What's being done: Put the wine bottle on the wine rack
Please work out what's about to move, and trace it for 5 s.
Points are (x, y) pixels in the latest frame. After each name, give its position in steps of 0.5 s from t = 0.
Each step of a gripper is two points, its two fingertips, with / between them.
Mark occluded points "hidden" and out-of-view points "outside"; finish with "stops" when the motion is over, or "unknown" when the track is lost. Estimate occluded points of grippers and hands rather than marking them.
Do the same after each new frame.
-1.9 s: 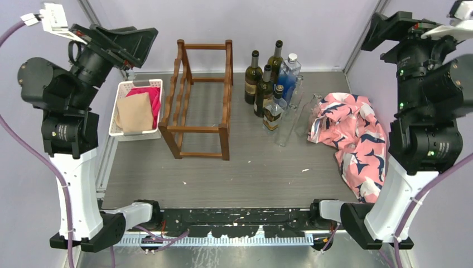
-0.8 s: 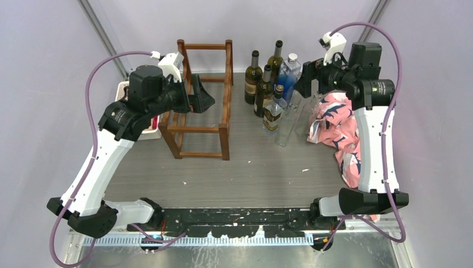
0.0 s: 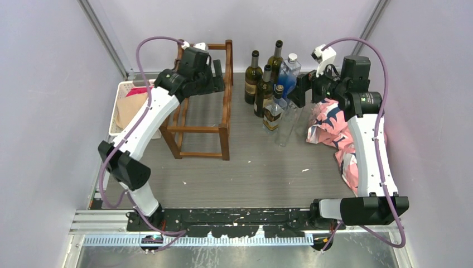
robot's left gripper: (206, 89)/(224, 86) (214, 85)/(229, 84) (224, 90)/(228, 91) (226, 91)/(230, 92) (226, 96)/(230, 97) (226, 98)/(229, 99) (222, 100)/(225, 102) (212, 93)/(228, 101) (209, 96)/(228, 102) (211, 106)/(228, 109) (232, 111)/(246, 120)
robot's right gripper: (288, 96)/(307, 85) (289, 92)/(308, 83) (289, 90)/(308, 82) (290, 92)/(309, 84) (291, 91)/(311, 83) (291, 92)/(311, 84) (289, 96)/(308, 87) (287, 106)/(304, 95) (286, 115)/(303, 103) (286, 108)/(293, 104) (289, 110)/(296, 108)

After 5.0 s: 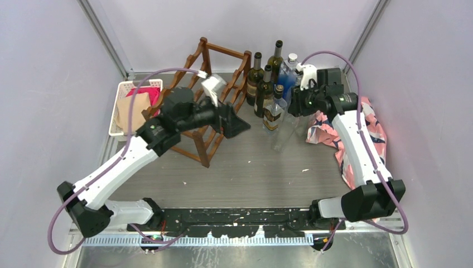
plain clear glass bottle: (286, 130) (282, 140) (277, 147) (271, 153) (259, 165) (256, 170) (258, 171) (259, 171) stops
robot's left gripper: (236, 114)/(250, 125) (269, 139)/(278, 160) (268, 140)/(277, 160) (269, 147)/(274, 160) (256, 162)/(258, 175) (256, 164)/(257, 177) (259, 166)/(260, 179) stops
robot's right gripper: (290, 111)/(297, 109) (296, 125)/(302, 126) (295, 129)/(300, 131) (294, 134)/(299, 137) (292, 146)/(304, 136) (286, 178)/(286, 157) (281, 175)/(280, 153) (279, 174)/(277, 156) (277, 174)/(276, 151) (277, 175)/(275, 157) (278, 174)/(277, 161)

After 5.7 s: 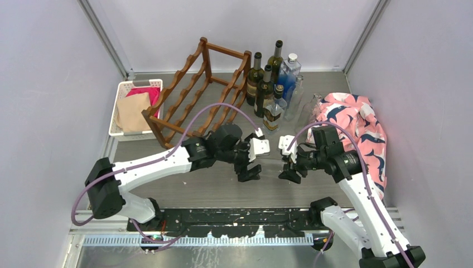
plain clear glass bottle: (265, 166) (265, 163) (248, 153) (239, 149) (230, 148) (216, 146) (201, 143) (192, 141) (189, 140) stops
robot's left gripper: (258, 158)/(260, 178) (250, 142)/(256, 163) (228, 96)/(245, 113) (216, 97)/(234, 110) (209, 96)/(228, 108) (202, 98)/(222, 110) (197, 98)/(217, 109) (194, 95)/(213, 105) stops
robot's right gripper: (279, 175)/(281, 161) (276, 173)/(280, 159) (261, 162)/(266, 150) (249, 158)/(256, 146) (240, 160)/(246, 148) (228, 159)/(234, 148) (217, 154)/(223, 143) (209, 150)/(215, 138) (205, 147)/(210, 135) stops

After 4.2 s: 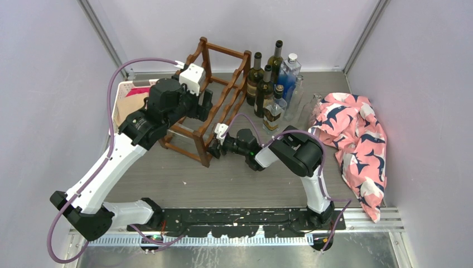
robot's left gripper: (192, 95)/(211, 104) (192, 94)/(211, 104) (192, 95)/(211, 104) (193, 95)/(212, 104) (195, 96)/(213, 104) (196, 99)/(216, 107) (199, 109)/(220, 114) (195, 109)/(215, 114) (235, 120)/(251, 128) (288, 114)/(304, 120) (324, 103)/(324, 103)
robot's right gripper: (204, 147)/(209, 135) (204, 146)/(209, 135) (202, 146)/(209, 132) (203, 148)/(212, 130) (210, 151)/(218, 132) (227, 166)/(230, 145) (257, 168)/(262, 146) (273, 162)/(283, 142) (278, 130)/(296, 118) (302, 61)/(315, 67) (326, 50)/(339, 60)

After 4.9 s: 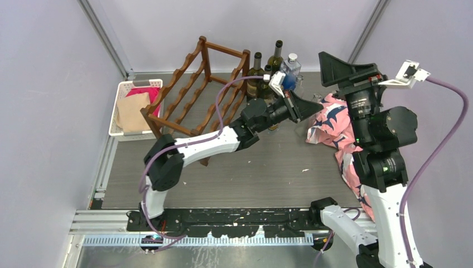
robot's left gripper: (321, 105)/(322, 105) (337, 91)/(337, 91) (350, 83)/(350, 83) (362, 96)/(362, 96) (341, 83)/(355, 84) (288, 73)/(308, 79) (235, 71)/(255, 78) (173, 74)/(199, 83) (175, 88)/(201, 97) (181, 98)/(205, 105) (185, 101)/(208, 107)
robot's right gripper: (322, 51)/(336, 61) (349, 52)/(363, 63) (363, 57)/(378, 69) (390, 78)/(403, 85) (449, 8)/(469, 37) (399, 41)/(438, 55) (288, 44)/(334, 27) (247, 22)/(276, 12) (280, 72)/(310, 67) (272, 96)/(294, 93) (270, 95)/(285, 94)

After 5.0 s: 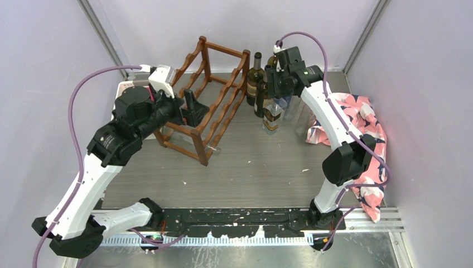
clear bottle with black and gold label: (274, 112) (270, 120) (263, 131) (261, 135) (262, 133) (262, 133) (261, 138) (257, 148) (252, 159) (250, 164) (250, 164)
robot's left gripper: (185, 101)/(208, 107) (200, 106)/(219, 114) (233, 127)/(241, 148) (242, 132)/(251, 154) (245, 127)/(255, 148) (248, 130)/(256, 150) (250, 141)/(254, 155) (239, 157)/(240, 172) (236, 162)/(235, 177) stops
robot's right gripper: (270, 95)/(285, 94) (274, 98)/(281, 97) (275, 108)/(283, 109) (279, 116)/(286, 119) (281, 115)/(288, 118) (281, 115)/(287, 119) (278, 114)/(292, 120) (272, 123)/(292, 121) (265, 159)/(276, 140) (259, 173)/(263, 151) (260, 174)/(262, 156)

